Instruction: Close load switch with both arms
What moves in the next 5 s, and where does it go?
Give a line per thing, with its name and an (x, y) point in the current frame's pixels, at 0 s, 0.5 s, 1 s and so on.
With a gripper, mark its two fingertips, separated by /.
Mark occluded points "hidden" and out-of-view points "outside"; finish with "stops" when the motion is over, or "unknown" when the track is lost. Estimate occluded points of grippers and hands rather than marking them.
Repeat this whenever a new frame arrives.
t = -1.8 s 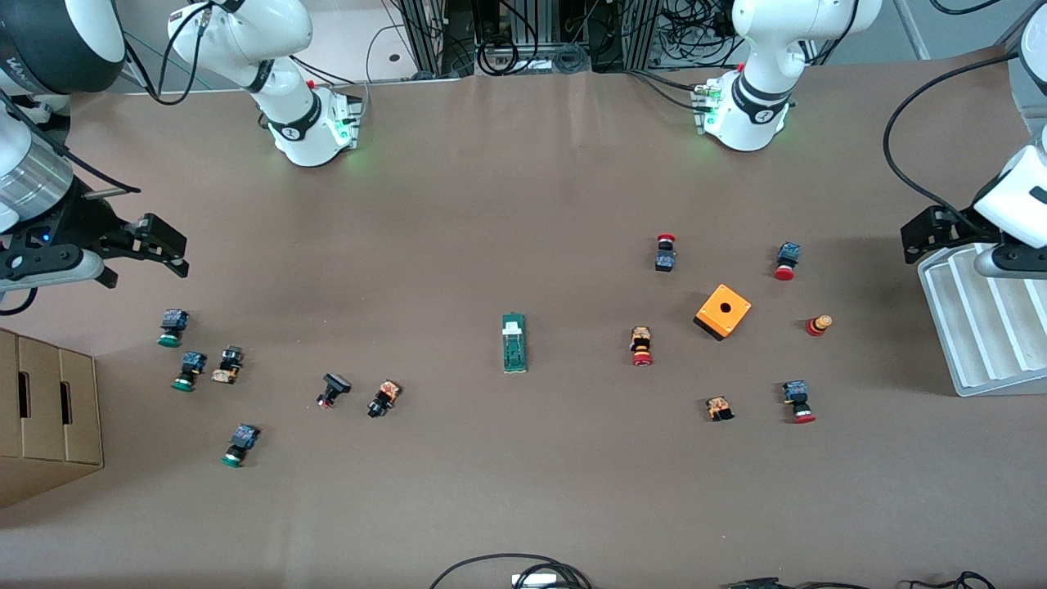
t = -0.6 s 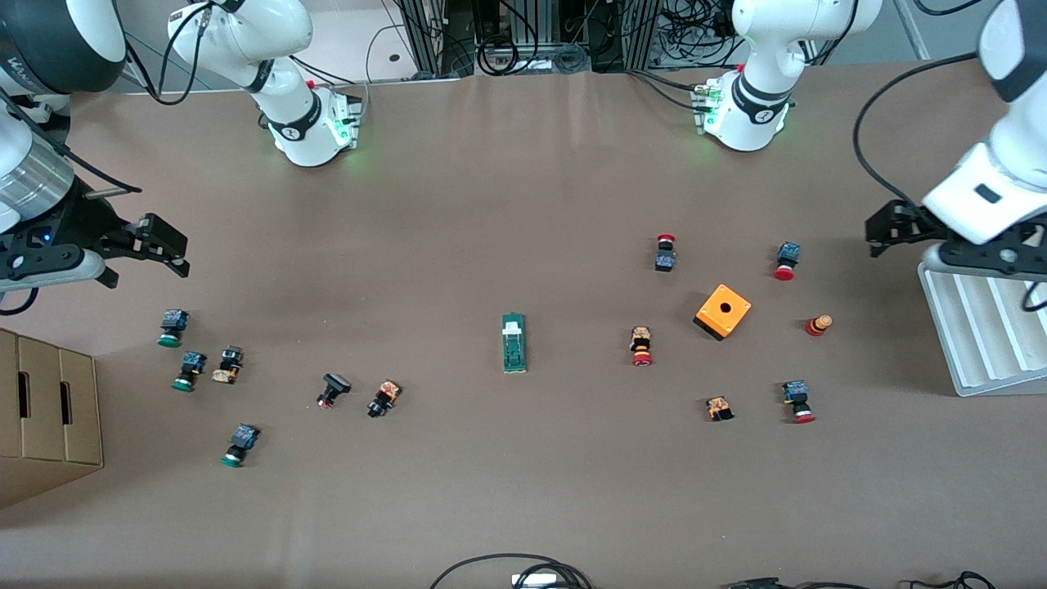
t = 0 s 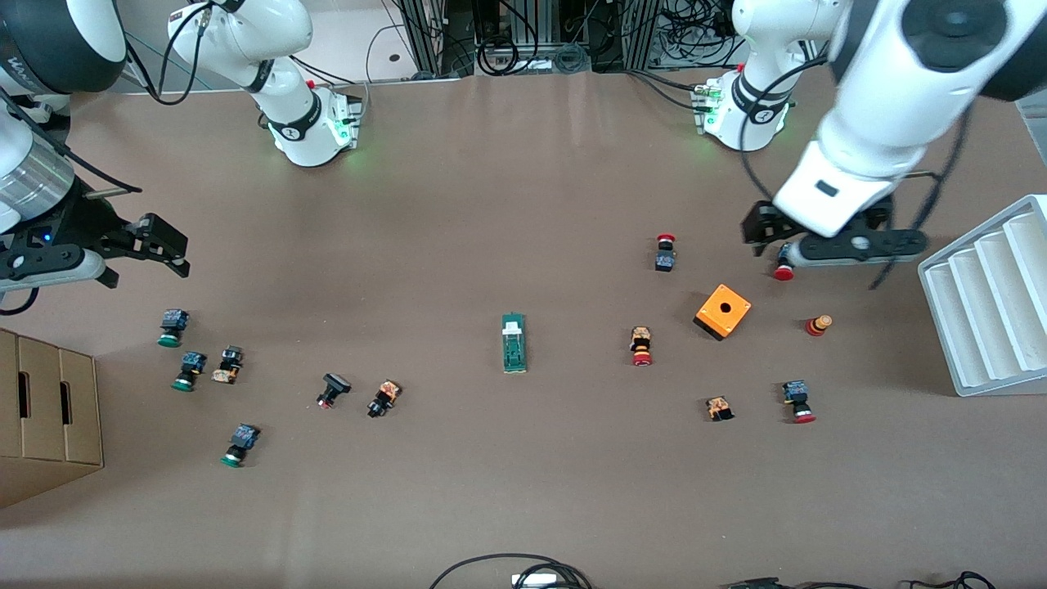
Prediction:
robot's left gripper: (763, 251)/(830, 247) (665, 279)/(725, 268) (586, 294)/(640, 278) (538, 326)/(586, 310) (510, 327)/(555, 314) (496, 312)/(537, 301) (496, 318)/(536, 308) stops
robot's right gripper: (120, 282)/(185, 272) (120, 282)/(185, 272) (120, 282)/(185, 273) (120, 282)/(185, 273) (120, 283)/(185, 273) (119, 283)/(184, 273) (119, 283)/(184, 273) (119, 283)/(184, 273) (107, 285)/(172, 277) (122, 281)/(184, 273) (150, 287)/(210, 279)

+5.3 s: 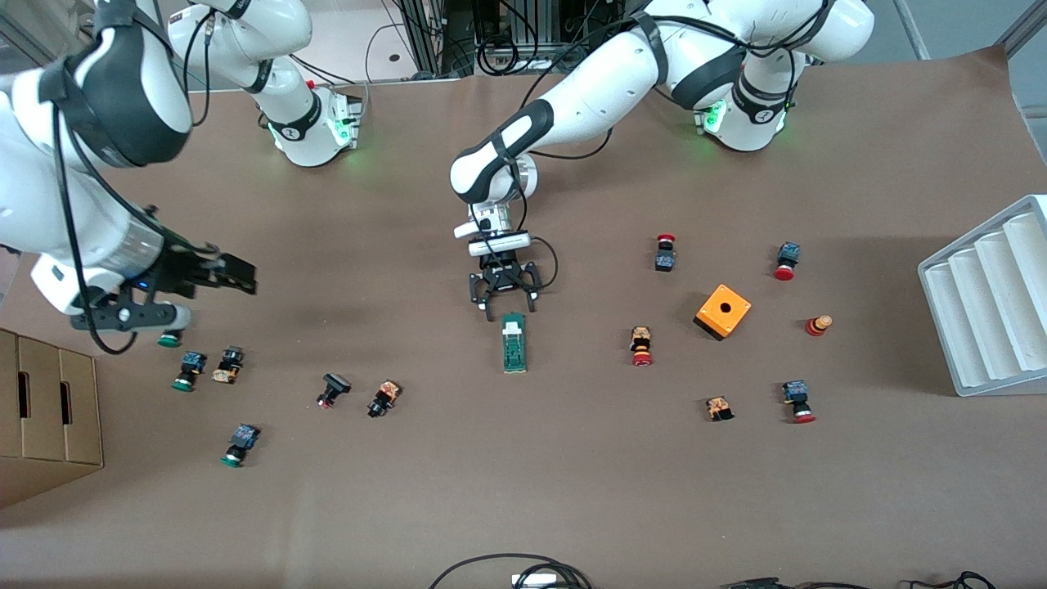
robot's right gripper: (201, 293)/(256, 291) (306, 308)/(352, 325) (382, 312)/(416, 343) (434, 308)/(456, 346) (474, 318)/(490, 356) (493, 315)/(503, 354) (504, 312)/(513, 350) (510, 315)/(518, 348) (511, 321)/(518, 350) stops

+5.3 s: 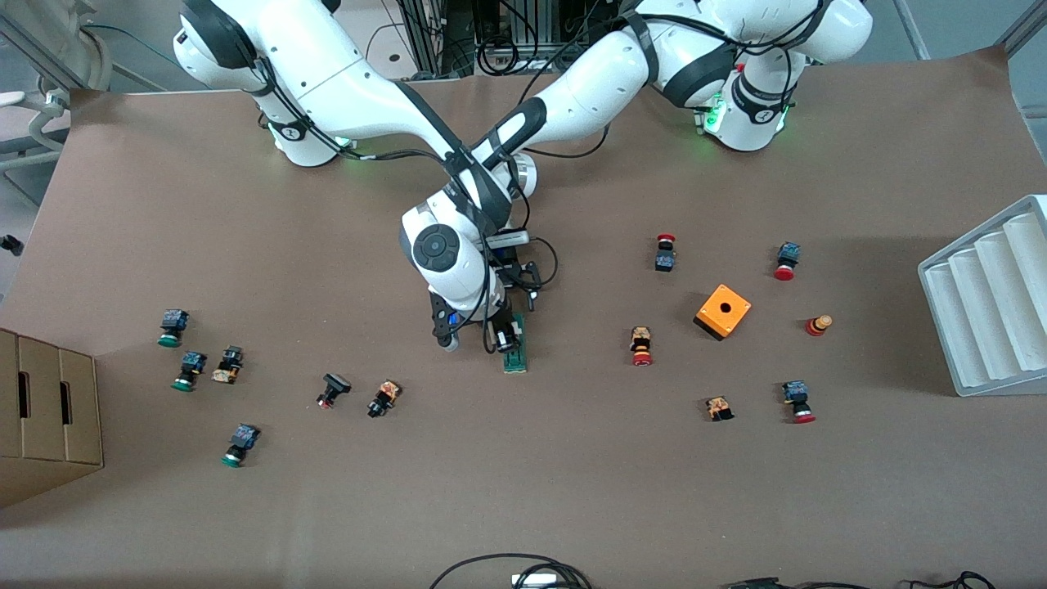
white lever of green load switch: (512, 329) (512, 329) (512, 329) (512, 330) (512, 333) (513, 337) (514, 341) (514, 345) (514, 349) stops
robot's right gripper: (511, 325)/(517, 346) (513, 320)/(519, 342) (513, 316)/(519, 337) (514, 318)/(519, 338) (510, 323)/(515, 342) (509, 325)/(514, 344) (511, 325)/(515, 344) (514, 332)/(517, 350) (515, 335)/(518, 351) (516, 340)/(519, 355) (516, 345)/(518, 358)

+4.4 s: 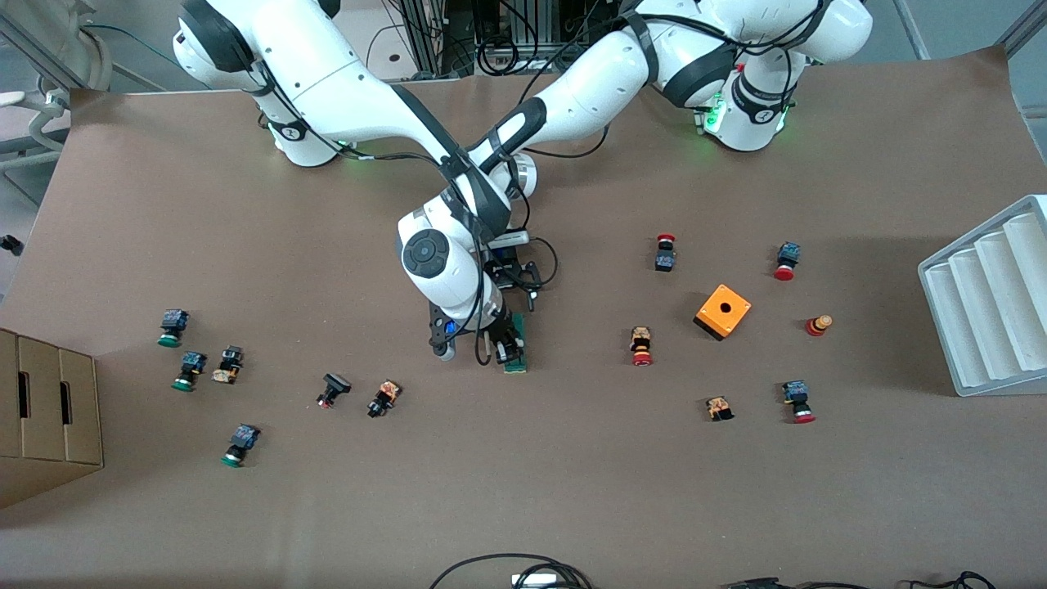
robot's right gripper: (517, 340)/(519, 355) (516, 343)/(519, 357) (513, 355)/(515, 369) (510, 367)/(511, 380) (512, 370)/(513, 383) (512, 368)/(514, 382) (480, 358)/(483, 392) (371, 296)/(393, 341) (241, 245)/(282, 271) (132, 237)/(186, 241) (79, 257)/(139, 251)

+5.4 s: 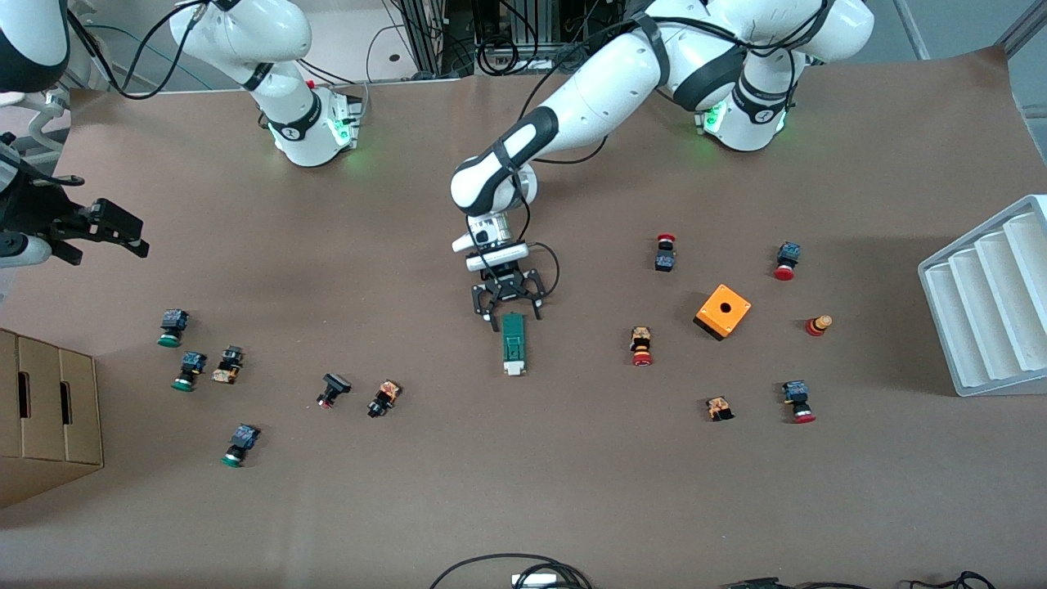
robot's left gripper: (498, 333)/(537, 321) (504, 343)/(543, 330) (501, 348)/(543, 332) (509, 356)/(556, 338) (534, 357)/(587, 345) (587, 359)/(648, 359) (661, 323)/(727, 329) (758, 312)/(830, 322) (842, 287)/(916, 304) (867, 244)/(937, 261) (862, 241)/(932, 259)
robot's right gripper: (84, 259)/(145, 252) (76, 263)/(138, 257) (43, 260)/(105, 257) (39, 261)/(101, 258) (41, 262)/(104, 258) (70, 266)/(134, 258) (71, 264)/(134, 255) (63, 263)/(128, 254) stops

